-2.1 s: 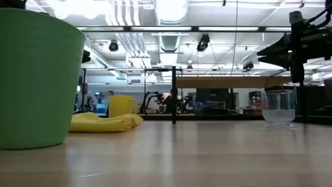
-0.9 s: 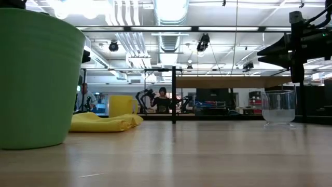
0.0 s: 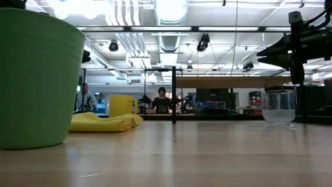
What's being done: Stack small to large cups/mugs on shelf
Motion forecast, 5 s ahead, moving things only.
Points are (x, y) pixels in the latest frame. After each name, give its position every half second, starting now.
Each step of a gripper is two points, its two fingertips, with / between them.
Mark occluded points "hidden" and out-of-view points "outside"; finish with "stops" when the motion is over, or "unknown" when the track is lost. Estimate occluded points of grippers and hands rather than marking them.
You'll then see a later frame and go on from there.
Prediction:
clear glass cup: (279, 108) (279, 108) (279, 108) (279, 108) (279, 108) (279, 108) (276, 108) (276, 108) (266, 99) (223, 61) (205, 44)
robot's left gripper: (86, 54)/(86, 50) (87, 40)/(87, 36) (87, 29)/(86, 24) (87, 20)/(86, 15) (86, 16)/(85, 11) (85, 13)/(84, 7) (85, 11)/(83, 5) (84, 9)/(83, 3) (84, 8)/(82, 2) (83, 6)/outside (82, 4)/outside
robot's right gripper: (257, 56)/(257, 60) (260, 11)/(259, 15) (277, 24)/(277, 26) (279, 40)/(278, 41) (289, 57)/(287, 59) (295, 86)/(293, 86) (283, 88)/(281, 87) (276, 95)/(274, 94) (270, 98)/(270, 98) (213, 35)/(213, 35) (204, 36)/(204, 36)

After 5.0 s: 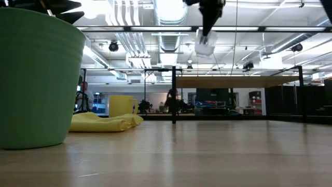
clear glass cup: (205, 44) (193, 59) (194, 61) (193, 64) stops
robot's left gripper: (82, 4)/outside (83, 5)/outside (82, 5)/outside (82, 4)/outside (82, 3)/outside (81, 0)/outside outside (87, 24)/(88, 20) (91, 1)/outside outside (102, 13)/(104, 11)
robot's right gripper: (204, 36)/(204, 36) (193, 52)/(193, 52) (193, 54)/(193, 54) (192, 54)/(193, 54) (187, 54)/(188, 54) (172, 14)/(172, 16) (162, 16)/(164, 21) (160, 10)/(161, 16) (159, 6)/(161, 12) (156, 4)/(158, 10) outside/(157, 5)

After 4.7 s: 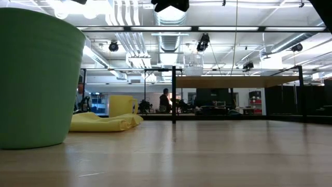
yellow mug: (122, 108) (122, 108) (122, 108) (122, 108) (122, 108) (122, 108) (126, 89) (132, 58) (152, 44) (179, 31) (187, 26)
robot's left gripper: (92, 1)/outside (112, 22)/(113, 20) (120, 59)/(121, 57) (124, 83)/(125, 82) (124, 90)/(125, 89) (123, 95)/(124, 94) (122, 90)/(122, 90) (133, 42)/(133, 42) (151, 24)/(151, 24) (181, 8)/(181, 8) (187, 5)/(187, 5)
robot's right gripper: (156, 3)/(158, 9) outside/(157, 3) outside outside outside outside outside (189, 7)/(189, 10) outside (241, 6)/(241, 8) outside/(230, 4)

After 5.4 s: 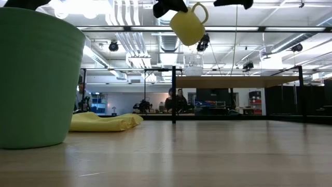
yellow mug: (188, 25) (187, 26) (187, 26) (188, 26) (195, 30) (208, 36) (219, 44) (225, 58) (225, 62) stops
robot's left gripper: (187, 5)/(187, 5) (186, 6)/(186, 6) (186, 6)/(186, 6) (186, 6)/(186, 6) (186, 6)/(186, 6) (188, 5)/(190, 1) outside outside outside outside (174, 4)/outside
robot's right gripper: outside/(213, 5) (201, 12)/(204, 14) (203, 9)/(207, 11) (201, 12)/(203, 13) (201, 12)/(202, 13) (205, 15)/(206, 15) (227, 30)/(229, 30) (233, 45)/(234, 46) (232, 54)/(234, 54) (228, 58)/(235, 58) (215, 19)/(219, 23)

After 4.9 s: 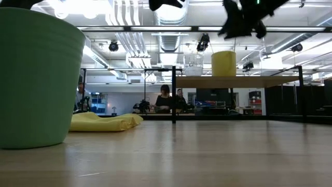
green plastic cup: (36, 78) (36, 78) (36, 78) (36, 78) (36, 78) (36, 78) (63, 81) (141, 89) (170, 96) (178, 96) (182, 97)
robot's left gripper: outside outside outside outside outside (77, 23)/(95, 17) (91, 31)/(92, 30) (155, 39)/(155, 39) (172, 63)/(172, 63) (178, 63)/(178, 63) (183, 60)/(184, 58)
robot's right gripper: (218, 36)/(223, 39) outside/(221, 7) (215, 15)/(218, 22) (216, 15)/(218, 21) (227, 28)/(228, 33) (227, 29)/(228, 33) (227, 29)/(228, 33) (227, 29)/(227, 32) (231, 26)/(229, 30) (228, 23)/(226, 27) (226, 20)/(224, 24)

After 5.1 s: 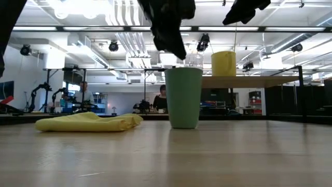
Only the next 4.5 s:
green plastic cup: (184, 97) (183, 97) (183, 97) (182, 98) (215, 75) (260, 44) (264, 45) (265, 51) (264, 55) (265, 57)
robot's left gripper: (188, 52)/(188, 49) (187, 23)/(187, 18) outside outside outside outside stops
robot's right gripper: (227, 19)/(224, 24) (207, 39)/(202, 43) (188, 56)/(182, 58) (182, 76)/(180, 75) (215, 52)/(215, 52) (256, 24)/(256, 24) (257, 28)/(257, 28) (264, 38)/(264, 38) (255, 42)/(255, 42) (260, 43)/(260, 43)

